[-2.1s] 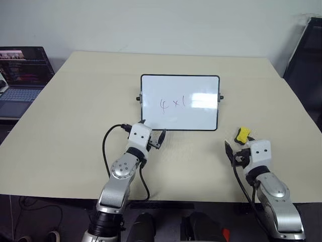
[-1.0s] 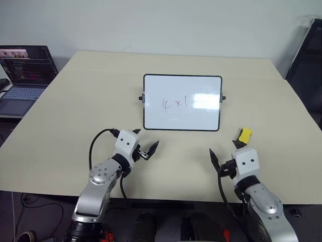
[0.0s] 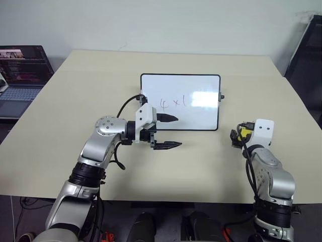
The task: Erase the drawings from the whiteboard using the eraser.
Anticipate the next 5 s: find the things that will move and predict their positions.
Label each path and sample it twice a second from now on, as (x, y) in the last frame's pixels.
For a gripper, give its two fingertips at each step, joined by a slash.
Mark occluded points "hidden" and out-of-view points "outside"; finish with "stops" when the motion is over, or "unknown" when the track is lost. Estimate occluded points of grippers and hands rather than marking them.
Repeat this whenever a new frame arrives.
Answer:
yellow and black eraser: (243, 136) (243, 136) (243, 135) (209, 116) (190, 104) (190, 97) (191, 104) (198, 105) (207, 111) (197, 112) (180, 103)
left gripper: (179, 119)/(182, 144) (181, 121)/(185, 145) (178, 122)/(185, 144) (157, 114)/(170, 130) (150, 112)/(166, 126) (150, 111)/(166, 126) (152, 111)/(167, 126) (143, 112)/(161, 123) (129, 112)/(149, 120) (132, 108)/(151, 118) (140, 109)/(157, 120)
right gripper: (232, 130)/(253, 131) (236, 133)/(250, 135) (237, 134)/(249, 134) (200, 114)/(212, 113) (183, 106)/(194, 101) (184, 98)/(194, 94) (185, 105)/(195, 101) (190, 105)/(201, 102) (196, 107)/(209, 107) (187, 111)/(200, 109) (172, 104)/(183, 99)

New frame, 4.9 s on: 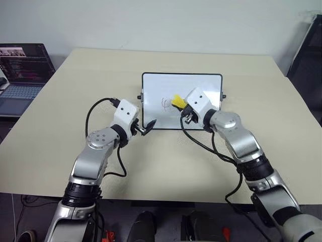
yellow and black eraser: (181, 103) (179, 100) (187, 110) (178, 99) (183, 106) (189, 112) (206, 124) (195, 115) (179, 104) (164, 97) (166, 96)
left gripper: (138, 109)/(156, 119) (146, 109)/(163, 123) (147, 110)/(165, 124) (149, 110)/(166, 124) (149, 111)/(166, 125) (148, 109)/(166, 122) (136, 112)/(155, 120) (134, 116)/(153, 124) (133, 118)/(152, 126) (138, 112)/(155, 126) (141, 113)/(159, 125)
right gripper: (172, 105)/(184, 100) (172, 102)/(182, 96) (180, 113)/(190, 106) (172, 102)/(181, 95) (177, 109)/(186, 102) (180, 113)/(192, 108) (195, 121)/(208, 120) (185, 114)/(198, 111) (170, 105)/(182, 100) (157, 100)/(167, 93) (160, 99)/(169, 92)

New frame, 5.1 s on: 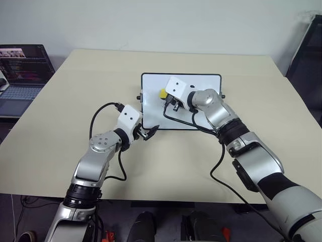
yellow and black eraser: (167, 95) (166, 105) (171, 111) (170, 99) (174, 107) (172, 113) (173, 114) (176, 114) (204, 109) (232, 124) (241, 135)
left gripper: (142, 113)/(159, 125) (143, 112)/(160, 125) (143, 112)/(160, 125) (145, 112)/(162, 126) (146, 114)/(163, 127) (147, 114)/(164, 128) (148, 114)/(164, 128) (148, 115)/(164, 129) (161, 111)/(175, 128) (188, 117)/(196, 139) (209, 125)/(212, 151)
right gripper: (161, 98)/(170, 91) (159, 109)/(168, 101) (165, 115)/(172, 106) (164, 103)/(172, 95) (168, 111)/(175, 102) (166, 118)/(171, 108) (168, 119)/(172, 109) (171, 119)/(174, 109) (195, 110)/(208, 106) (225, 123)/(237, 122) (234, 132)/(247, 133)

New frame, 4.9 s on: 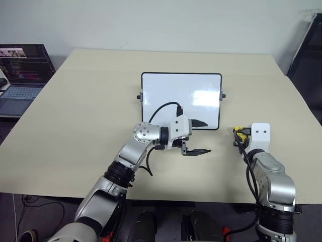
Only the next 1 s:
left gripper: (208, 125)/(211, 151) (211, 126)/(213, 152) (169, 112)/(183, 130)
right gripper: (234, 132)/(247, 133) (235, 133)/(248, 134) (227, 122)/(250, 121)

